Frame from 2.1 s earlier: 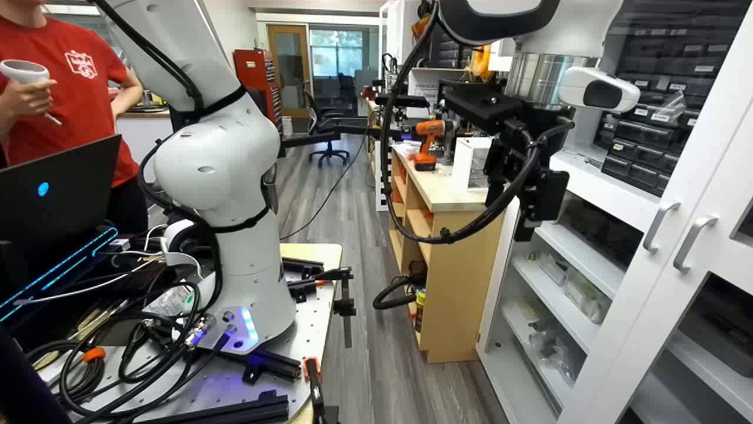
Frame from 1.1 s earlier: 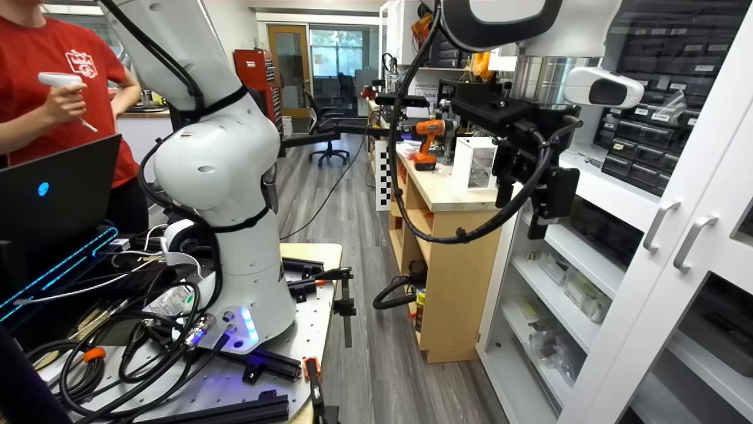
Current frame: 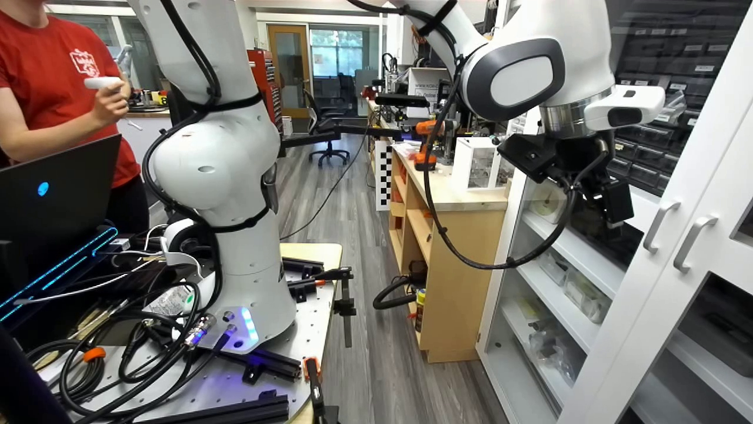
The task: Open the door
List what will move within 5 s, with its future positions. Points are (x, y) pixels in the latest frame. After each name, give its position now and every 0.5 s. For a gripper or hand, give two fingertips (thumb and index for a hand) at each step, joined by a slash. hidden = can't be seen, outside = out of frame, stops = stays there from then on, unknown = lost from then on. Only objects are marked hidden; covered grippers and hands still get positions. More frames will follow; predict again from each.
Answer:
white cabinet door with glass panels: (689, 294) (689, 294) (689, 294) (689, 294) (689, 294) (689, 294) (689, 294) (689, 294) (689, 294) (688, 291) (685, 276)
human hand on the left: (121, 84)/(125, 95) (115, 79)/(119, 91) (109, 75)/(114, 86) (107, 72)/(111, 83) (118, 73)/(122, 85) (122, 76)/(126, 87) (120, 79)/(124, 89) (116, 76)/(121, 86) (102, 68)/(106, 78) (68, 57)/(73, 68) (39, 58)/(44, 68)
gripper: (613, 236)/(580, 212) (616, 235)/(583, 211) (618, 240)/(585, 217) (638, 245)/(602, 222) (672, 239)/(631, 217) (693, 237)/(649, 216) (713, 245)/(665, 223) (715, 245)/(682, 230) (702, 239)/(694, 235) (698, 239)/(690, 235) (681, 241)/(673, 237)

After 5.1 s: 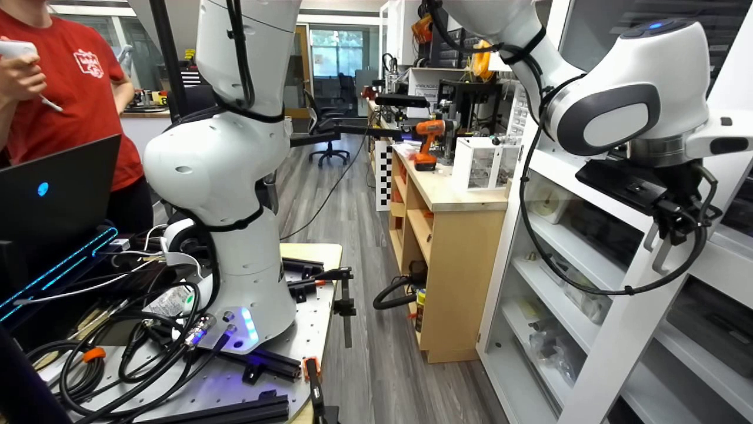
white cabinet door with glass panels: (685, 274) (681, 264) (673, 251) (665, 242) (655, 236) (646, 233) stops
human hand on the left: (35, 58)/(40, 68) (0, 61)/(4, 73) outside outside outside outside outside outside outside outside (104, 65)/(112, 67)
gripper: (679, 242)/(670, 238) (667, 244)/(659, 240) (647, 249)/(638, 244) (626, 256)/(617, 251) (610, 271)/(595, 260) (610, 309)/(571, 274) (615, 324)/(564, 277) (663, 316)/(606, 266) (725, 305)/(663, 253) stops

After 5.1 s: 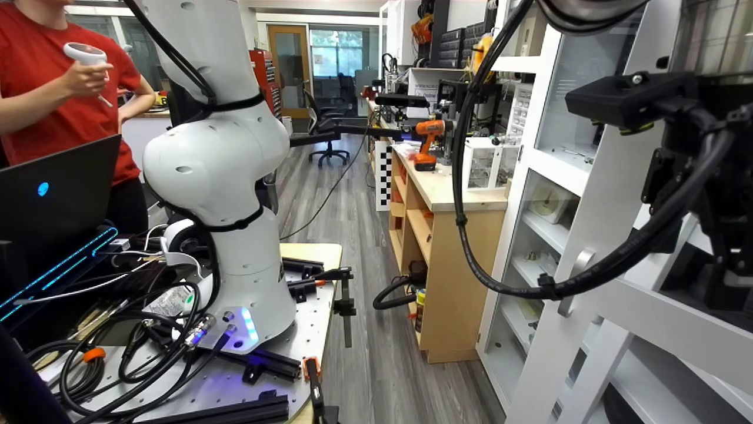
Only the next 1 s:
human hand on the left: (104, 65)/(112, 67) (70, 42)/(79, 44) (53, 34)/(62, 37)
gripper: (724, 307)/(664, 255) (724, 300)/(659, 250) (689, 246)/(624, 205)

